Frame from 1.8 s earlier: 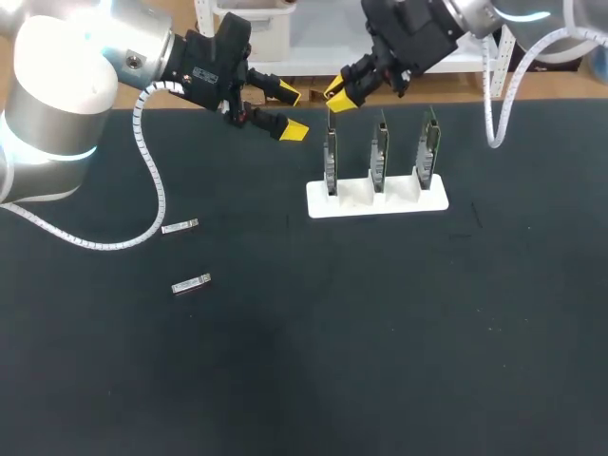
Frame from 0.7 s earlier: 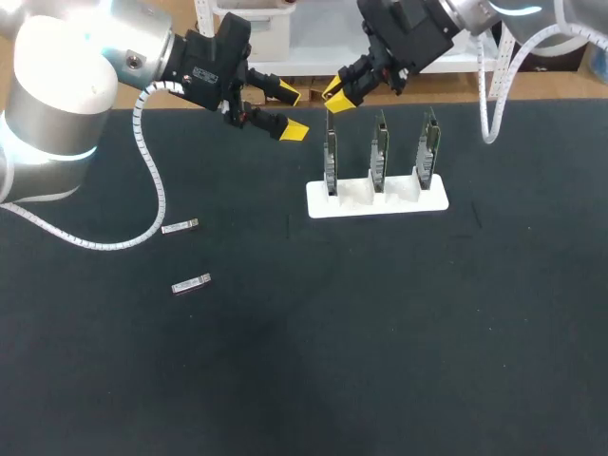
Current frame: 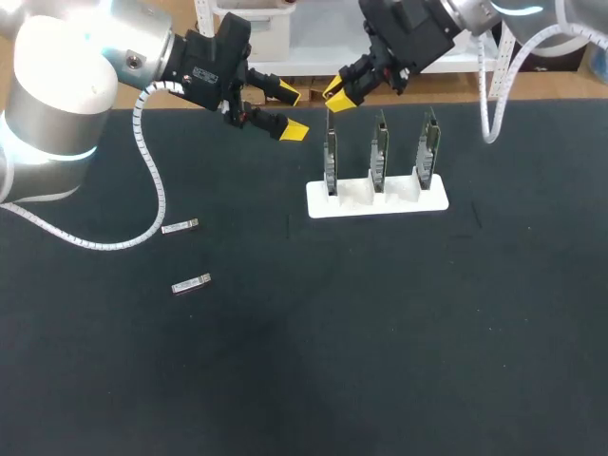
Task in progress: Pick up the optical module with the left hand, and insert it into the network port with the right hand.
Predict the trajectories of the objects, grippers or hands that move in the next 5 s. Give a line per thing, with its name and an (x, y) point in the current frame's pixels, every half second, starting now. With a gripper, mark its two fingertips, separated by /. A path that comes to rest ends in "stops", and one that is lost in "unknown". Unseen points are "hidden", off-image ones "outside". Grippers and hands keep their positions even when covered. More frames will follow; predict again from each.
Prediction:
small silver optical module: (331, 113) (331, 113) (331, 113) (331, 113) (332, 115) (331, 119) (331, 125) (331, 131) stops
robot's right gripper: (330, 105)/(328, 99) (330, 105)/(328, 99) (329, 106)/(327, 100) (331, 105)/(329, 99) (330, 107)/(329, 101) (331, 110)/(330, 104) (331, 115)/(330, 110) (331, 119)/(330, 113) (334, 124)/(329, 95) (349, 113)/(347, 98) (348, 111)/(348, 110)

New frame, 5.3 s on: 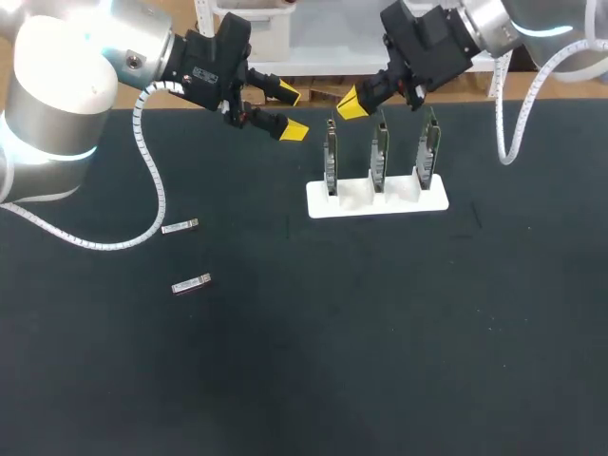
robot's right gripper: (342, 112)/(342, 111) (331, 110)/(331, 110) (323, 110)/(323, 110) (327, 114)/(327, 114) (327, 118)/(327, 118) (327, 120)/(327, 119) (327, 121)/(327, 121) (325, 119)/(325, 119) (335, 98)/(335, 98) (392, 94)/(392, 94) (417, 100)/(417, 100)

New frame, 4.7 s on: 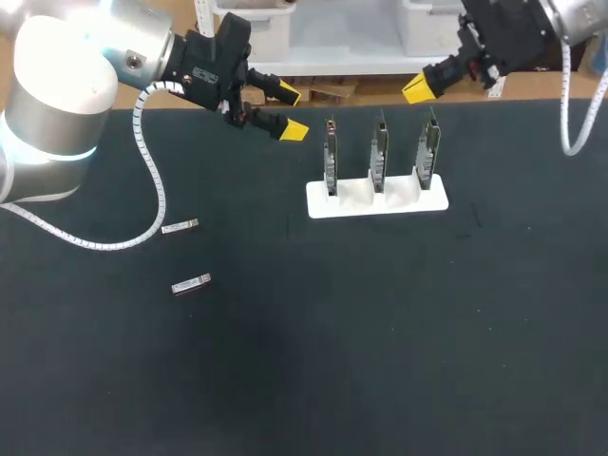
robot's left gripper: (296, 100)/(303, 132) (296, 100)/(303, 132) (296, 100)/(303, 132) (296, 100)/(303, 132) (296, 100)/(303, 132) (275, 104)/(289, 134) (210, 160)/(230, 190) (183, 197)/(204, 226) (178, 196)/(198, 222) (181, 193)/(196, 223) (171, 205)/(180, 241)
robot's right gripper: (407, 96)/(407, 96) (418, 102)/(418, 102) (412, 102)/(412, 101) (411, 102)/(409, 98) (415, 114)/(405, 88) stops

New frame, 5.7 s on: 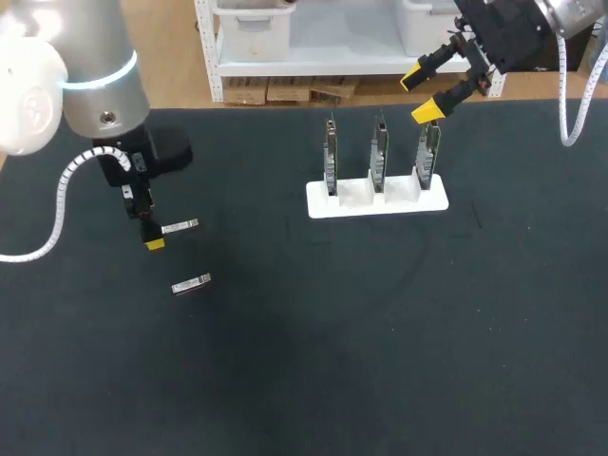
small silver optical module: (180, 227) (180, 227) (180, 227) (180, 227) (180, 227) (180, 228) (182, 231) (186, 208) (190, 186) (194, 163) (224, 131)
robot's left gripper: (148, 207)/(157, 245) (154, 208)/(162, 243) (165, 206)/(172, 240) (167, 217)/(176, 251) (167, 219)/(176, 252) (169, 223)/(176, 248) (171, 234)/(172, 239) (174, 222)/(176, 227) (190, 175)/(191, 180) (181, 168)/(182, 173) (210, 142)/(211, 148)

